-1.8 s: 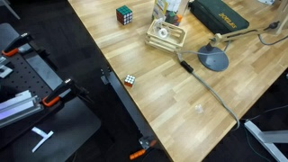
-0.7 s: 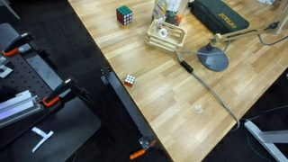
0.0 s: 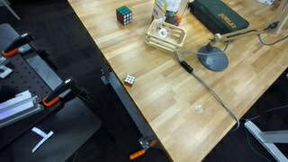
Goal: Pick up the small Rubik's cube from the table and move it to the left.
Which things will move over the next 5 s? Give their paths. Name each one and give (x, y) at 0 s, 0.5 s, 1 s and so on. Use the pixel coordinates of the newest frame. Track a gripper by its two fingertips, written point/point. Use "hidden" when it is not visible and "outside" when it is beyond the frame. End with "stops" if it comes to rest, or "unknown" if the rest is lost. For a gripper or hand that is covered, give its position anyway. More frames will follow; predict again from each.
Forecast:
black robot gripper: outside outside outside outside outside outside outside (93, 55)/(97, 25) (96, 60)/(101, 31) (103, 68)/(108, 42) (110, 77)/(115, 53)

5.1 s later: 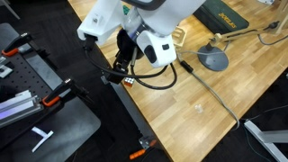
small Rubik's cube: (130, 81) (130, 81) hidden hidden hidden (130, 81) (130, 81) (129, 81) (116, 55) (112, 44) (109, 35)
black robot gripper: (112, 79)/(117, 56) (112, 81)/(118, 58) (115, 84)/(120, 62) (118, 86)/(123, 65) (121, 89)/(127, 68) (126, 89)/(131, 69) (128, 88)/(132, 73) (129, 85)/(131, 76) (116, 59)/(118, 51) (112, 47)/(112, 39) (109, 38)/(108, 30)

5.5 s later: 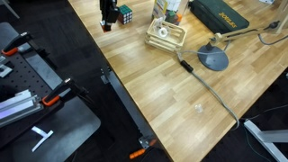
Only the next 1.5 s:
small Rubik's cube: (106, 26) (116, 28) (126, 31) (130, 31)
black robot gripper: (107, 29)/(104, 22) (119, 30)/(114, 23) (131, 31)/(124, 23) (134, 25)/(123, 16)

